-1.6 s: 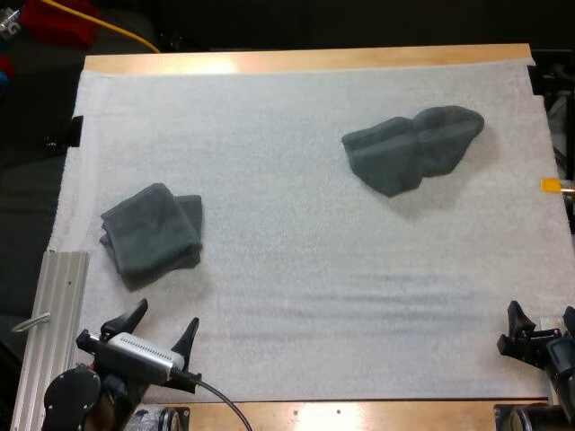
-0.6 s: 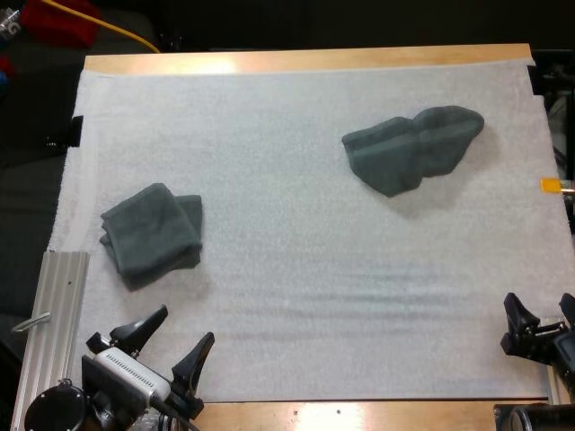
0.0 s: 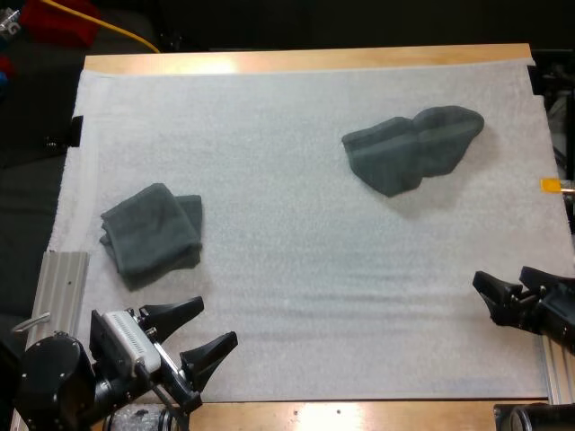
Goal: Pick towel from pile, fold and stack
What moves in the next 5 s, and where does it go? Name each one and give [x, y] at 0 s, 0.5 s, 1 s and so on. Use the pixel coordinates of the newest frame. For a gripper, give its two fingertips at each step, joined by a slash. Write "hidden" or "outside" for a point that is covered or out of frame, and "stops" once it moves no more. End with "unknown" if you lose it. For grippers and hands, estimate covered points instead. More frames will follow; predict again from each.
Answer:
dark gray towel: [412, 148] [412, 148] [412, 148] [412, 148] [412, 148] [412, 148] [408, 150] [397, 154] [387, 158] [355, 208] [332, 249]
robot's left gripper: [204, 309]/[232, 337] [197, 305]/[228, 328] [186, 300]/[220, 316] [186, 300]/[220, 316] [190, 302]/[223, 320] [191, 310]/[224, 326] stops
robot's right gripper: [479, 280]/[528, 262] [471, 236]/[517, 228] [467, 183]/[507, 193] [441, 175]/[479, 189] [419, 163]/[450, 184] [410, 154]/[434, 180] [409, 151]/[418, 162] [398, 129]/[399, 130] [399, 124]/[401, 123] [345, 203]/[346, 201] [310, 253]/[340, 210]

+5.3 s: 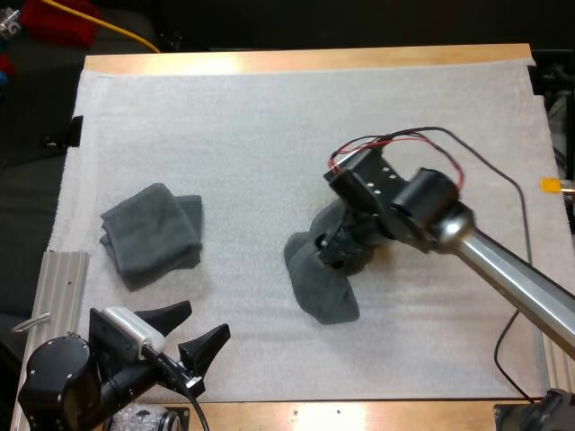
dark gray towel: [331, 256] [331, 256] [331, 256] [331, 256] [331, 256] [331, 256] [331, 256] [331, 255] [330, 248] [321, 227] [315, 238]
robot's right gripper: [328, 245]/[362, 198] [342, 241]/[385, 192] [348, 291]/[386, 237] [340, 308]/[380, 256] [340, 329]/[379, 284] [324, 339]/[362, 305] [310, 324]/[347, 297] [326, 301]/[340, 293] [334, 269]/[335, 268] [320, 195]/[321, 193] [325, 230]/[326, 228]

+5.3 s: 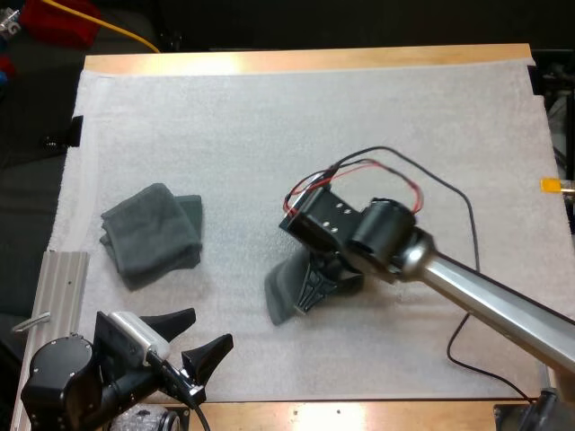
robot's left gripper: [197, 319]/[228, 337] [198, 319]/[229, 338] [198, 319]/[229, 338] [198, 319]/[229, 338] [197, 338]/[229, 352] [181, 344]/[217, 352] stops
robot's right gripper: [316, 256]/[317, 255] [323, 238]/[330, 227] [308, 240]/[341, 193] [308, 254]/[344, 199] [286, 313]/[317, 251] [286, 333]/[314, 273] [268, 367]/[291, 307] [273, 362]/[294, 311] [268, 351]/[290, 303] [278, 343]/[302, 307] [286, 335]/[302, 312]

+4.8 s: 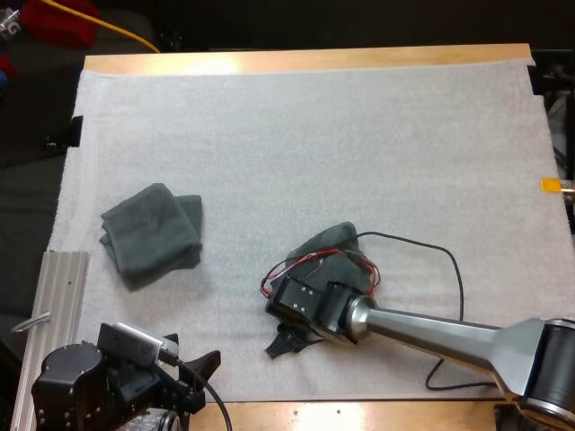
dark gray towel: [323, 279] [323, 279] [327, 277] [326, 269] [299, 188] [323, 221] [322, 249] [322, 264] [334, 263] [346, 261] [350, 260]
robot's left gripper: [180, 343]/[217, 352] [180, 343]/[217, 352] [180, 342]/[217, 352] [180, 342]/[217, 352] [180, 342]/[217, 352] [180, 342]/[217, 352] [180, 342]/[217, 352] [180, 342]/[217, 352] [180, 342]/[217, 352] [182, 339]/[219, 353] [198, 331]/[230, 354]
robot's right gripper: [287, 332]/[302, 311] [295, 324]/[301, 316] [313, 315]/[314, 313] [305, 235]/[306, 232] [310, 138]/[312, 136] [320, 150]/[321, 147] [298, 199]/[300, 196] [313, 220]/[314, 217] [371, 213]/[372, 211] [423, 231]/[425, 229] [437, 263]/[439, 262]

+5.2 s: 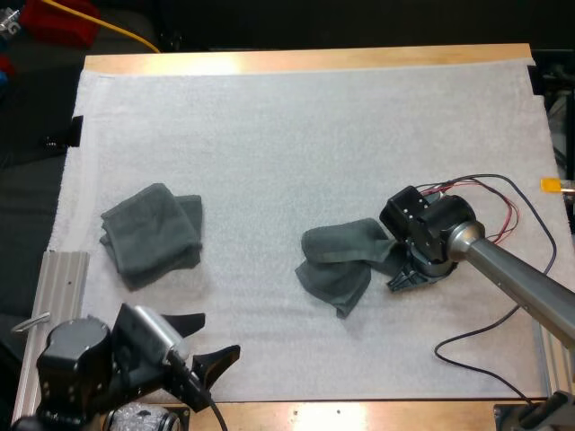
dark gray towel: [350, 260] [350, 260] [350, 260] [350, 260] [350, 260] [350, 260] [351, 260] [352, 261] [348, 247] [342, 233] [346, 263]
robot's left gripper: [207, 323]/[238, 346] [239, 305]/[267, 330] [264, 269]/[292, 286] [279, 254]/[307, 266] [296, 249]/[322, 255] [312, 239]/[336, 238] [321, 248]/[340, 245] [330, 254]/[334, 253] [320, 224]/[321, 224] [296, 194]/[297, 194] [284, 206]/[285, 206]
robot's right gripper: [436, 263]/[437, 261] [435, 263]/[436, 262] [435, 263]/[436, 262] [434, 263]/[436, 261] [434, 262]/[435, 261] [434, 262]/[435, 261] [433, 261]/[434, 259] [433, 261]/[434, 259] [436, 247]/[438, 246] [433, 189]/[435, 187] [431, 192]/[433, 189]

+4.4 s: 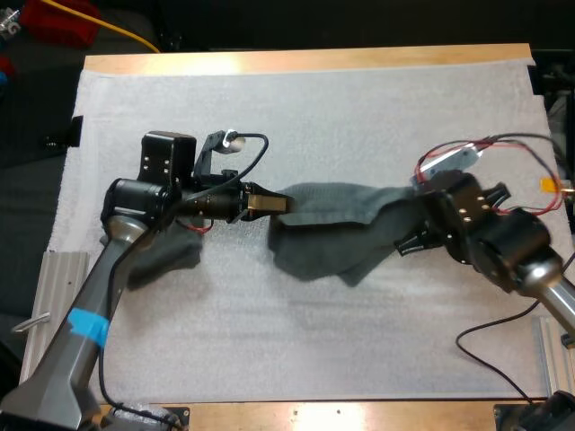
dark gray towel: [341, 227] [346, 257] [350, 286] [350, 299] [348, 302] [346, 304] [346, 300] [345, 293] [345, 287] [345, 281] [345, 275]
robot's left gripper: [297, 198]/[297, 198] [287, 200]/[288, 200] [280, 261]/[281, 261] [283, 326]/[284, 327] [277, 320]/[278, 321] [287, 295]/[288, 295] [284, 260]/[286, 260] [289, 243]/[290, 242] [295, 233]/[296, 232] [276, 219]/[286, 209] [271, 209]/[289, 188]
robot's right gripper: [439, 199]/[440, 197] [430, 182]/[431, 180] [427, 245]/[428, 242] [429, 294]/[430, 291] [414, 283]/[415, 281] [415, 254]/[417, 252] [410, 249]/[412, 247] [407, 235]/[408, 233] [406, 219]/[407, 217] [408, 204]/[410, 203] [402, 209]/[443, 181]

